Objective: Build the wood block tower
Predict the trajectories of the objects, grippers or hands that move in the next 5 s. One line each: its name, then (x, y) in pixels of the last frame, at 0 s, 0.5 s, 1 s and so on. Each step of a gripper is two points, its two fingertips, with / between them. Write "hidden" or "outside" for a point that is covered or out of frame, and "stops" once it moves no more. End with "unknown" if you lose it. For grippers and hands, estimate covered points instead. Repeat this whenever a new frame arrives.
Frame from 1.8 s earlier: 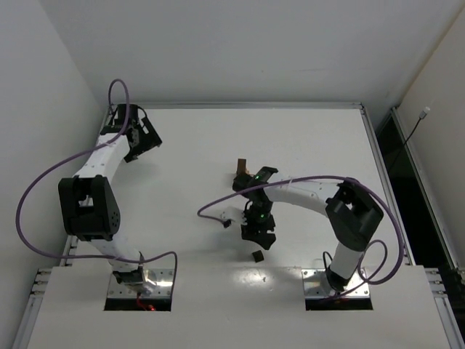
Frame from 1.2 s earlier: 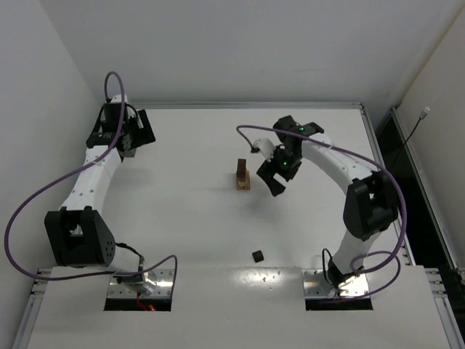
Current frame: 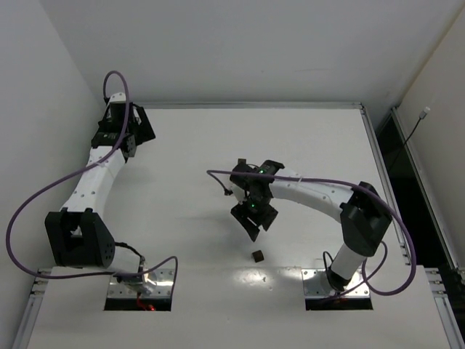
small dark wood block: (258, 256) (258, 256) (258, 256) (258, 256) (258, 257) (256, 248) (236, 204) (253, 153) (254, 159) (240, 163) (243, 162)
robot's left gripper: (125, 141)/(147, 133) (112, 146)/(133, 136) (104, 154)/(124, 142) (94, 156)/(113, 144) (87, 158)/(106, 145) (92, 157)/(110, 144) (124, 147)/(143, 137) (130, 149)/(150, 140) (134, 151)/(154, 143) (136, 152)/(157, 145) (136, 154)/(157, 146)
robot's right gripper: (253, 240)/(262, 233) (255, 259)/(264, 250) (254, 261)/(264, 252) (253, 261)/(262, 252) (255, 261)/(261, 256) (256, 255)/(260, 251) (233, 206)/(237, 202) (252, 153)/(256, 150) (252, 159)/(256, 157) (238, 163)/(242, 162) (241, 162)/(245, 161)

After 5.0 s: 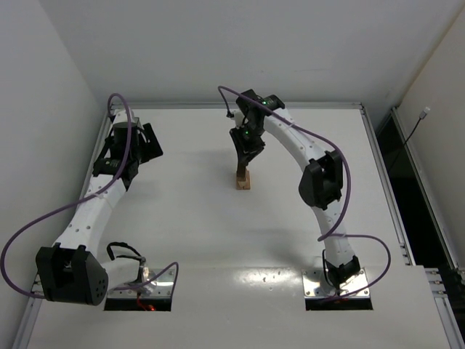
small dark wood block: (243, 162) (243, 162) (259, 177) (285, 204) (288, 204) (288, 204) hidden hidden hidden hidden (289, 198)
robot's right gripper: (241, 163)/(245, 161) (240, 164)/(245, 162) (233, 164)/(249, 158) (264, 142)/(274, 138) (309, 201)/(311, 196) (295, 209)/(297, 202) (285, 216)/(288, 209) (282, 213)/(285, 206) (281, 205)/(285, 198) (284, 200)/(288, 193) (288, 201)/(292, 194)

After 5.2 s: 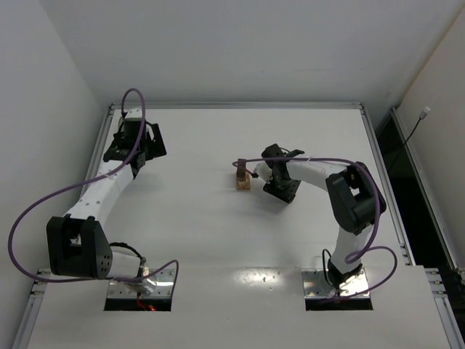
small dark wood block: (289, 198) (289, 197) (279, 185) (261, 171) (249, 163) hidden hidden hidden hidden hidden hidden
robot's left gripper: (139, 153)/(160, 148) (138, 153)/(160, 148) (140, 153)/(162, 148) (184, 160)/(201, 169) (225, 173)/(237, 189) (233, 172)/(242, 189) (231, 165)/(242, 182) (238, 171)/(245, 184) (240, 174)/(247, 186) (240, 173)/(246, 184) (242, 177)/(244, 181)
robot's right gripper: (287, 202)/(291, 195) (287, 201)/(289, 197) (284, 198)/(285, 197) (257, 173)/(257, 173) (248, 163)/(248, 164) (246, 165)/(246, 166) (245, 177)/(245, 177) stops

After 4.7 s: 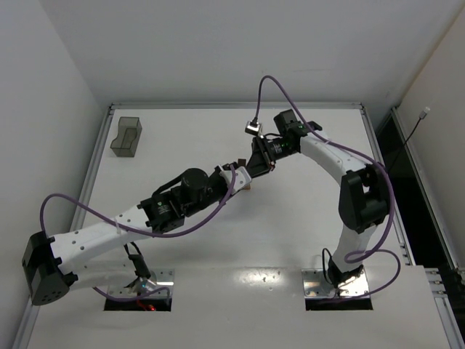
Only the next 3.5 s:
robot's left gripper: (242, 177)/(244, 181) (242, 176)/(244, 181) (242, 176)/(244, 181) (236, 173)/(239, 177) (241, 164)/(245, 166) stops
robot's right gripper: (242, 179)/(242, 179) (242, 179)/(242, 179) (243, 176)/(240, 183) (267, 156)/(274, 161) (290, 152)/(306, 155) (294, 148)/(310, 152) stops

